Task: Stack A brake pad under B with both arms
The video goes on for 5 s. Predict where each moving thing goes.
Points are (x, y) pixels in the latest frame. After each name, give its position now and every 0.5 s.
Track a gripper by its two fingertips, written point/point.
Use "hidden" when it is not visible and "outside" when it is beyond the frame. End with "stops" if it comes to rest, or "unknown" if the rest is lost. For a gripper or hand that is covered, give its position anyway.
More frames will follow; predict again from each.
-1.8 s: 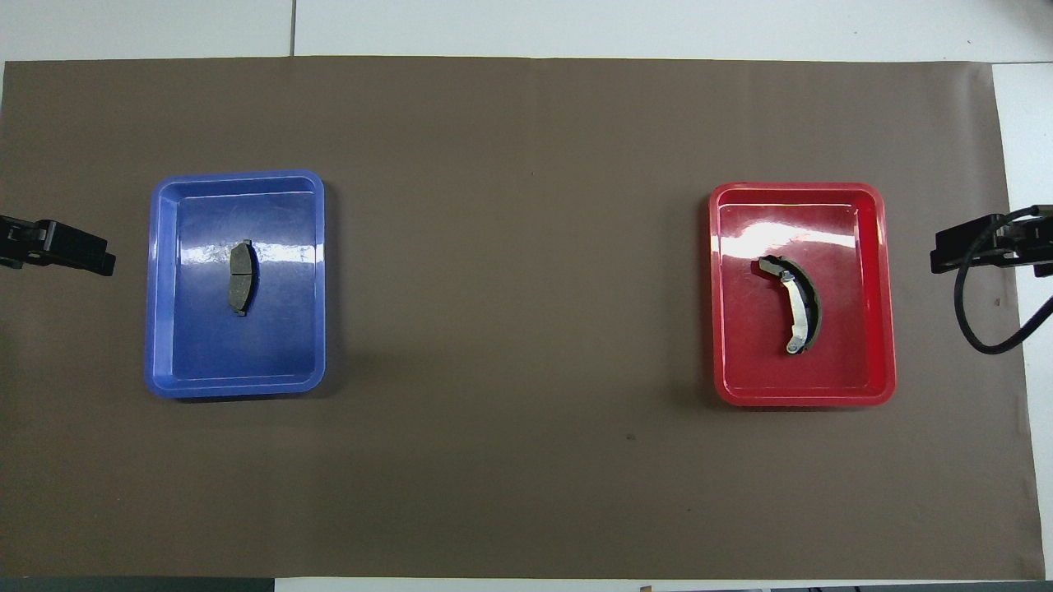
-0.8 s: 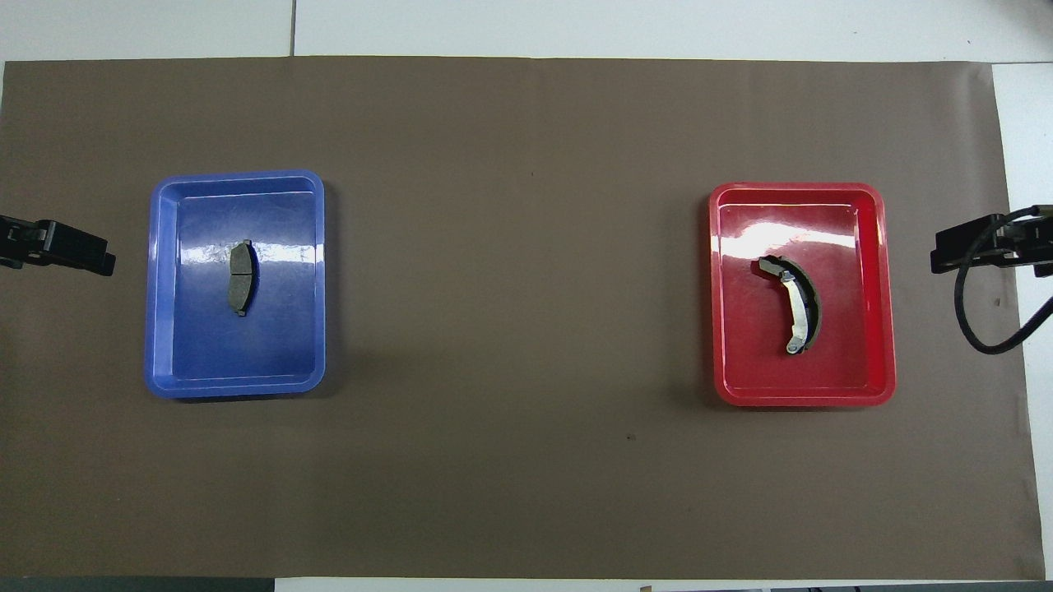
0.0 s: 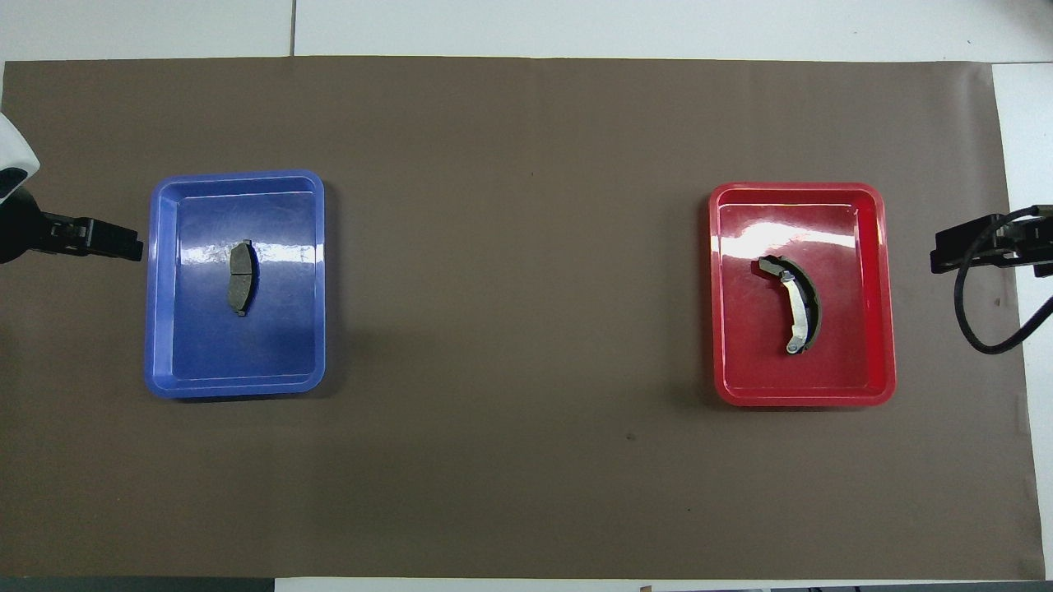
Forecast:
small dark grey brake pad: (242, 278) (242, 278) (242, 278) (241, 278) (258, 273) (351, 283) hidden hidden (508, 311) (508, 311) hidden
curved black and silver brake shoe: (795, 303) (795, 303) (795, 303) (795, 303) (795, 303) (795, 303) (795, 303) (794, 300) (772, 284) (651, 285) hidden
robot's left gripper: (125, 246)/(45, 241) (195, 238)/(128, 233) (235, 251)/(178, 246) (246, 275)/(217, 272) (240, 276)/(217, 274) (361, 273)/(337, 272) (491, 293)/(468, 295) (522, 302)/(489, 304) (499, 274)/(440, 280) (345, 251)/(277, 253) (203, 260)/(128, 260)
robot's right gripper: (1039, 264)/(941, 261) (1039, 264)/(941, 261) (1040, 267)/(943, 263) (947, 288)/(868, 286) (854, 290)/(794, 299) (831, 291)/(775, 302) (824, 294)/(773, 306) (810, 298)/(785, 303) (789, 286)/(762, 289) (657, 291)/(628, 292) (550, 297)/(522, 296)

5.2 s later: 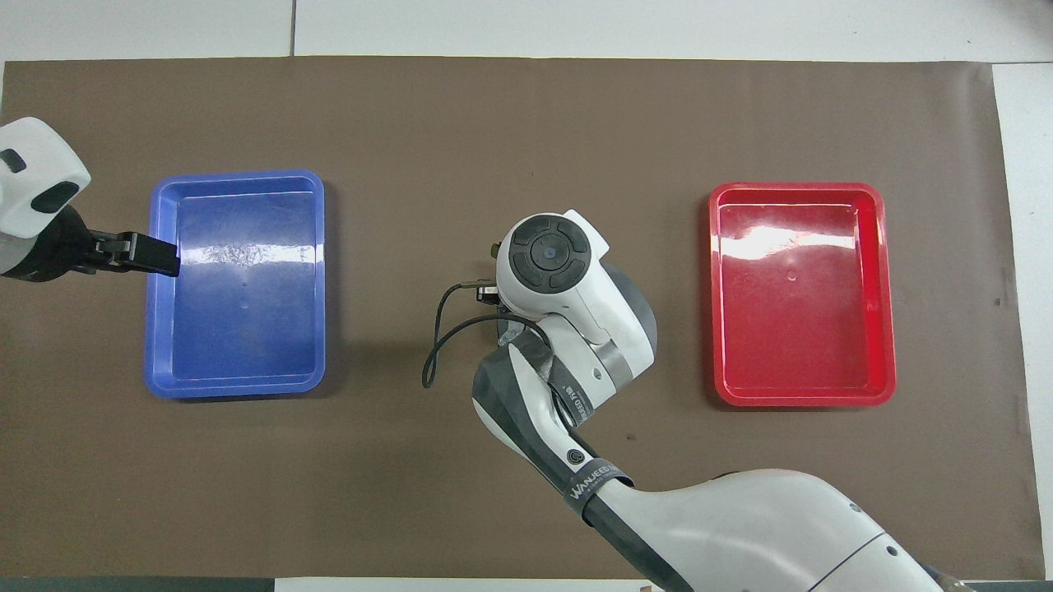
robot's left gripper: (156, 262)/(77, 261) (109, 271)/(26, 272) (102, 273)/(20, 274) (83, 278)/(1, 275) (84, 277)/(2, 274) stops
robot's right gripper: (539, 298)/(512, 298) (541, 300)/(514, 300) (542, 303)/(516, 303) (537, 303)/(511, 303) (534, 303)/(509, 304) (536, 303)/(507, 304) (553, 302)/(496, 306) (682, 236)/(618, 227) (855, 225)/(782, 206) (999, 266)/(911, 254) (1030, 288)/(934, 277)

